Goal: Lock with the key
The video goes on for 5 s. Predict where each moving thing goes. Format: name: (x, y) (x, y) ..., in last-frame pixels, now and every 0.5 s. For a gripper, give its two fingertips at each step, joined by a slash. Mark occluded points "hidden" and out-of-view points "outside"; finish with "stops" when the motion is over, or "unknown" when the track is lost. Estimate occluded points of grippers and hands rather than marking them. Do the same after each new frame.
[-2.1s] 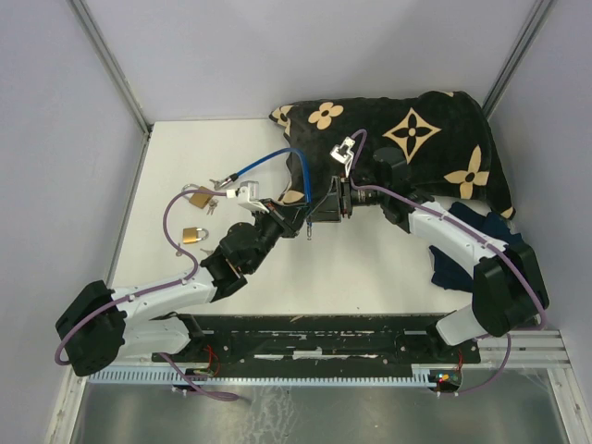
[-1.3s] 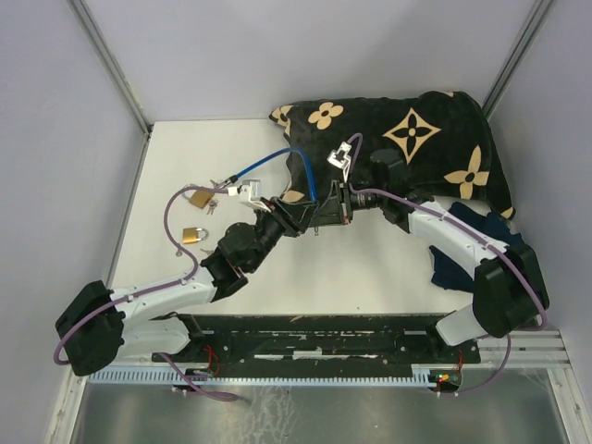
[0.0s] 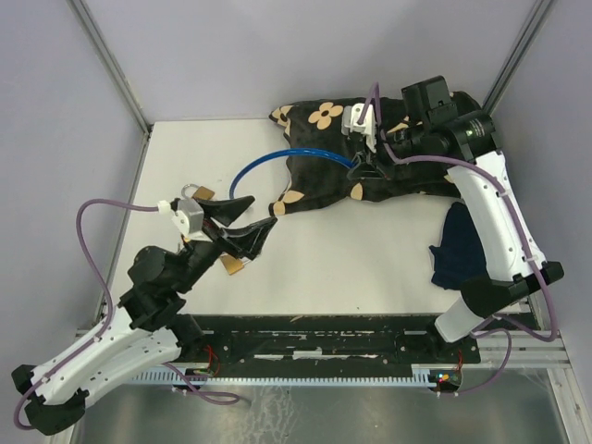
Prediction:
blue cable lock: (282, 168) (297, 181) (288, 207) (279, 212) (255, 201) (258, 177) (292, 154) (289, 140) (286, 138) (289, 148) (300, 164)
small silver key: hidden (290, 192) hidden (289, 187) hidden hidden (327, 185) hidden hidden hidden hidden
robot's left gripper: (258, 198)/(278, 216) (296, 208)/(299, 205) (304, 212)/(309, 198) (305, 218)/(306, 215) (290, 213)/(292, 213) (295, 169)/(297, 170) (314, 175)/(316, 177) (318, 159)/(320, 162) (323, 154)/(325, 156) (324, 163)/(326, 166) (316, 197)/(326, 212)
robot's right gripper: (349, 171)/(349, 171) (350, 197)/(350, 197) (334, 230)/(334, 230) (329, 238)/(329, 238) (335, 227)/(335, 210) (335, 211)/(336, 195) (327, 211)/(327, 195) (324, 179)/(324, 176) (322, 148)/(314, 167) (318, 157)/(317, 160) (344, 139)/(343, 141)

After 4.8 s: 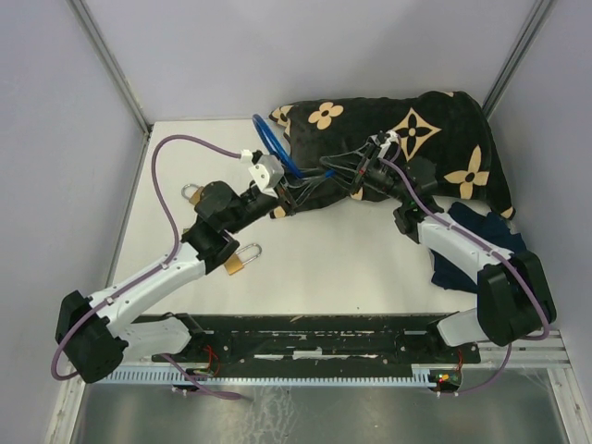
blue cable lock: (288, 154) (312, 173) (304, 189) (297, 204) (293, 214) (289, 214) (284, 218) (276, 227) (268, 235) (265, 240) (265, 241)
small silver key: hidden (272, 178) (250, 177) (231, 176) (230, 180) (229, 180) (229, 181) (231, 183) (234, 185) stops
robot's left gripper: (322, 172)/(324, 176) (312, 214)/(321, 228) (303, 217)/(308, 218) (308, 215)/(318, 225) (328, 226)/(341, 239) (336, 223)/(337, 223) (324, 236)/(324, 236) (307, 256)/(308, 256) (293, 269)/(293, 269) (293, 274)/(294, 275) (291, 275)/(292, 276)
robot's right gripper: (321, 159)/(320, 161) (348, 132)/(347, 134) (344, 148)/(344, 149) (333, 182)/(334, 182) (323, 204)/(324, 203) (318, 211)/(319, 210) (310, 207)/(317, 198) (302, 191)/(310, 174) (273, 207)/(283, 195) (262, 216)/(273, 206) (261, 221)/(271, 213)

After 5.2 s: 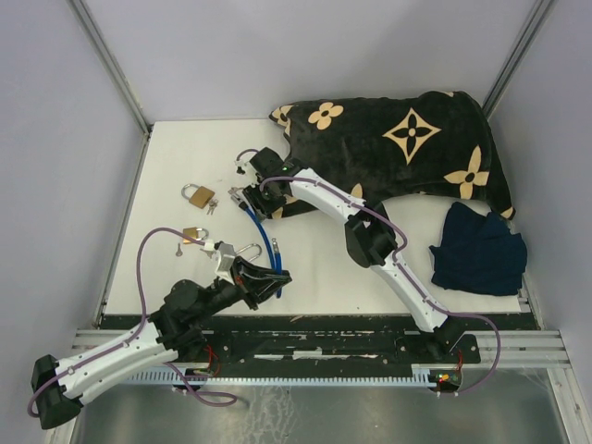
blue cable lock: (265, 241) (264, 242) (262, 242) (261, 242) (265, 236) (275, 225) (298, 217) (321, 203) (325, 198) stops
small silver key: (233, 191) (233, 191) (233, 191) (232, 190) (237, 179) (249, 158) (279, 149) (303, 147) (313, 142) stops
robot's left gripper: (291, 275)/(291, 276) (289, 275)/(290, 276) (288, 275)/(288, 276) (288, 276)/(288, 277) (287, 276)/(287, 277) (283, 272)/(283, 272) (281, 253)/(281, 253) (305, 220)/(306, 220) (310, 209)/(310, 209) (312, 202)/(312, 202) (308, 202)/(308, 202)
robot's right gripper: (259, 222)/(268, 214) (257, 226)/(265, 219) (256, 225)/(263, 218) (256, 226)/(263, 219) (259, 225)/(260, 224) (276, 214)/(276, 214) (308, 175)/(308, 175) (347, 177)/(347, 177) (348, 178)/(348, 178) (340, 183)/(347, 181) (336, 181)/(346, 177)

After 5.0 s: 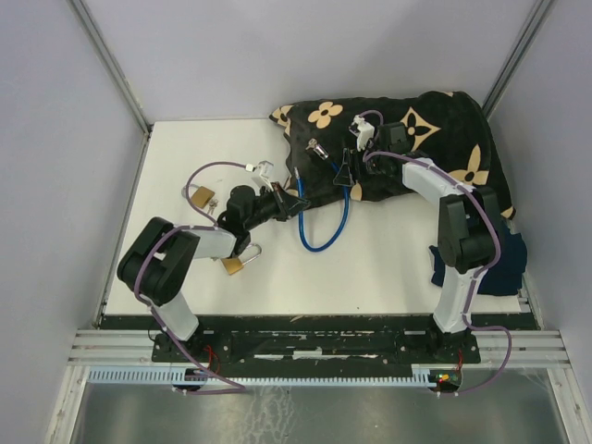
blue cable lock: (324, 197) (323, 197) (325, 194) (326, 201) (329, 219) stops
small silver key: (310, 142) (307, 142) (315, 134) (302, 146) (293, 174) (292, 177) stops
robot's left gripper: (308, 202)/(309, 202) (310, 204)/(311, 204) (306, 210)/(306, 210) (304, 228)/(304, 228) (314, 244)/(314, 245) (317, 241)/(317, 241) (317, 238)/(317, 238) stops
robot's right gripper: (336, 181)/(346, 177) (335, 183)/(338, 181) (346, 174)/(346, 174) (353, 177)/(353, 177) (348, 191)/(348, 191) (348, 194)/(348, 194) stops

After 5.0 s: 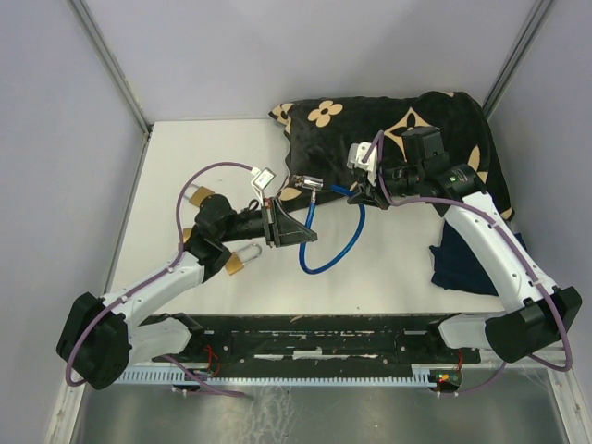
small silver key: (292, 179) (295, 180) (297, 188) (298, 191) (297, 187) (296, 184) (293, 193) (291, 209) (293, 203) (296, 195) (299, 188)
robot's left gripper: (316, 235)/(316, 235) (317, 233)/(317, 234) (315, 239)/(315, 240) (315, 241)/(315, 241) (315, 235)/(315, 235) (316, 233)/(316, 234) (314, 239)/(314, 239) (309, 246)/(309, 247) (314, 238)/(314, 239) (318, 242)/(318, 242) (321, 238)/(320, 239)
robot's right gripper: (350, 196)/(350, 196) (351, 199)/(351, 199) (354, 203)/(354, 203) (355, 195)/(355, 195) (359, 180)/(359, 180) (356, 179)/(356, 179) (352, 191)/(352, 191) (348, 204)/(347, 200) (350, 202)/(349, 198) (355, 191)/(354, 187) (353, 193)/(353, 189)

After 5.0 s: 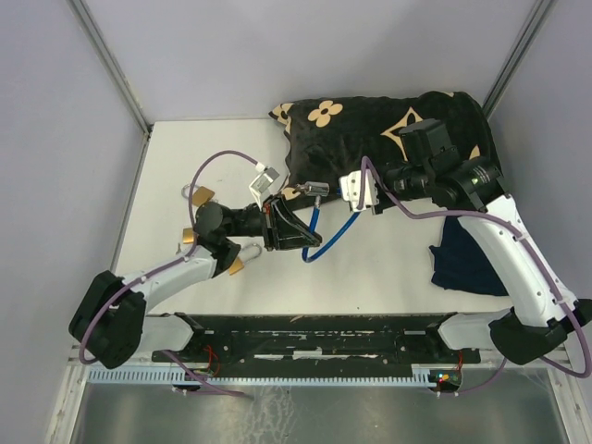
blue cable lock: (330, 217) (329, 218) (328, 218) (298, 231) (290, 235) (294, 242) (299, 244) (304, 245) (306, 244) (307, 241) (310, 237)
small silver key: (299, 188) (296, 188) (293, 189) (307, 194) (306, 202) (309, 216) (315, 216) (322, 215) hidden hidden hidden
robot's left gripper: (320, 239)/(320, 240) (318, 237)/(318, 237) (318, 239)/(318, 240) (312, 244)/(312, 244) (309, 251)/(309, 252) (309, 264)/(309, 264) (312, 271)/(311, 271) (315, 269)/(314, 270) (320, 257)/(320, 257) (320, 244)/(320, 244) (324, 238)/(324, 238)
robot's right gripper: (354, 193)/(354, 190) (350, 195)/(350, 191) (351, 190)/(350, 185) (341, 204)/(340, 195) (338, 206)/(337, 183) (329, 220)/(316, 183) (323, 234)/(308, 207) (319, 228)/(314, 218) (317, 213)/(314, 203) (320, 207)/(318, 197) (320, 203)/(319, 193)

